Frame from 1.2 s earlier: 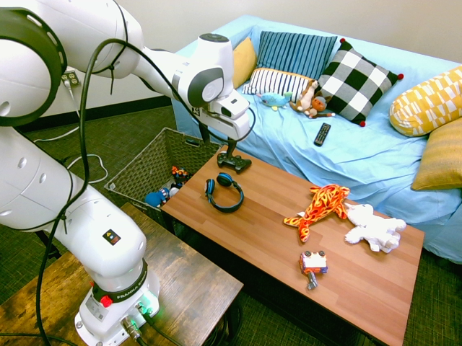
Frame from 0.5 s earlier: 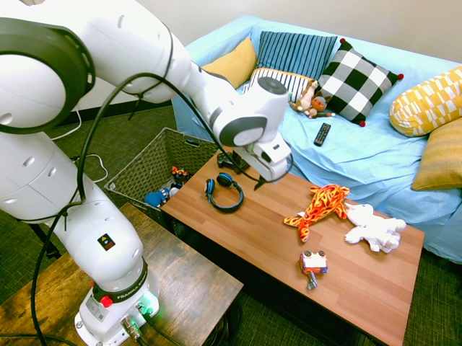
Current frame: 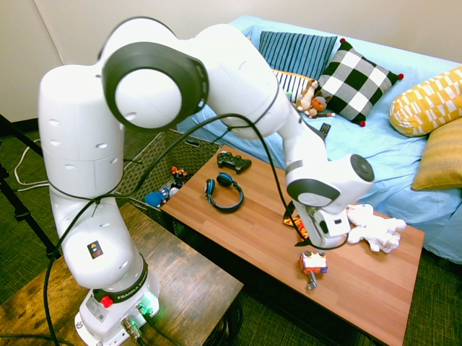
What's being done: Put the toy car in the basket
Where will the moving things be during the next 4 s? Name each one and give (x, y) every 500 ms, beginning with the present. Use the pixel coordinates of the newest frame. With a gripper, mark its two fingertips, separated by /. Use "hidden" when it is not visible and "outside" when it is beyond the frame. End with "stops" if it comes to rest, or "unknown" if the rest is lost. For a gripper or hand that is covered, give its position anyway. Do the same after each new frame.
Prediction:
orange toy truck: (313, 267) (313, 266) (312, 264) (310, 262) (313, 255) (290, 220) (249, 198) (209, 199) (170, 201)
gripper: (298, 245)/(288, 221) (312, 269)/(304, 246) (318, 268)/(310, 245) (315, 264)/(309, 247) (321, 267)/(314, 251) (300, 214)/(290, 204) (230, 161)/(221, 158) (144, 135)/(135, 134) (151, 125)/(140, 124)

